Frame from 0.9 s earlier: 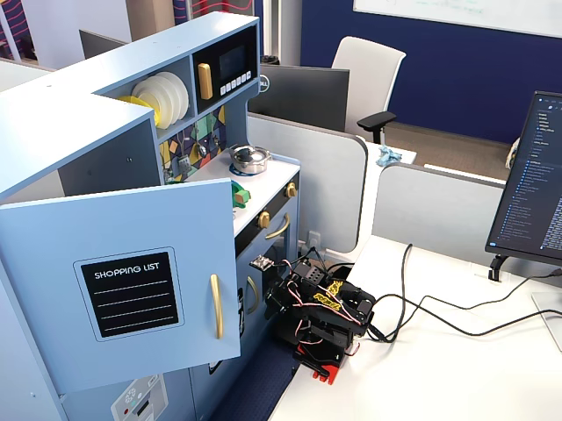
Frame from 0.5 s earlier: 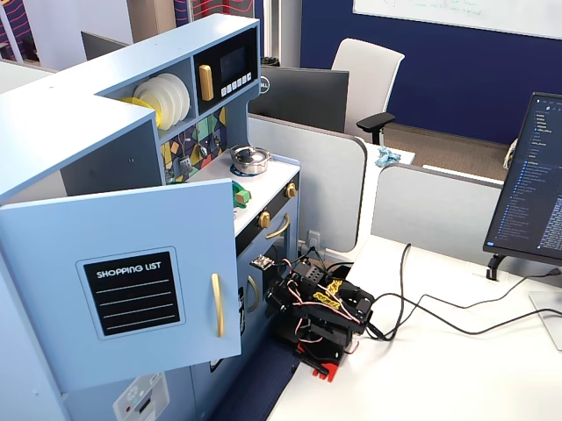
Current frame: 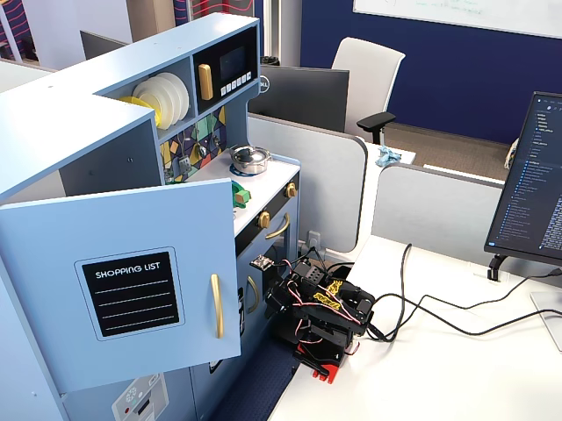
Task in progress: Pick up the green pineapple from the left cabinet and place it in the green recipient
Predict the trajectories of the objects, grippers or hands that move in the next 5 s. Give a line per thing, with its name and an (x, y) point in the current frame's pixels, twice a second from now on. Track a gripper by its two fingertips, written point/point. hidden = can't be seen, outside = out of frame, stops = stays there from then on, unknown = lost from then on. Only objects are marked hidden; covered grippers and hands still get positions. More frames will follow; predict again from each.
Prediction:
black robot gripper: (268, 315)/(265, 319) (238, 300)/(236, 306) (209, 285)/(207, 292) (191, 271)/(190, 290) (175, 268)/(174, 291) (160, 272)/(159, 296) (148, 278)/(148, 298) (143, 282)/(143, 298) (161, 278)/(160, 293) (203, 252)/(201, 267) (219, 205)/(212, 219)

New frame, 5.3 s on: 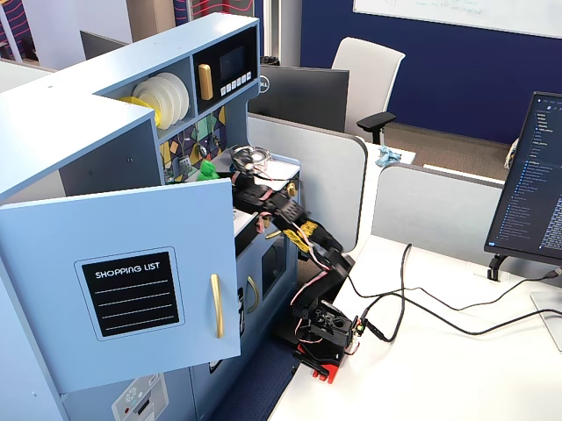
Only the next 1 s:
green toy pineapple: (208, 175) (178, 178) hidden
black robot gripper: (210, 175)/(199, 186) (182, 176)/(172, 188) (172, 179)/(166, 193)

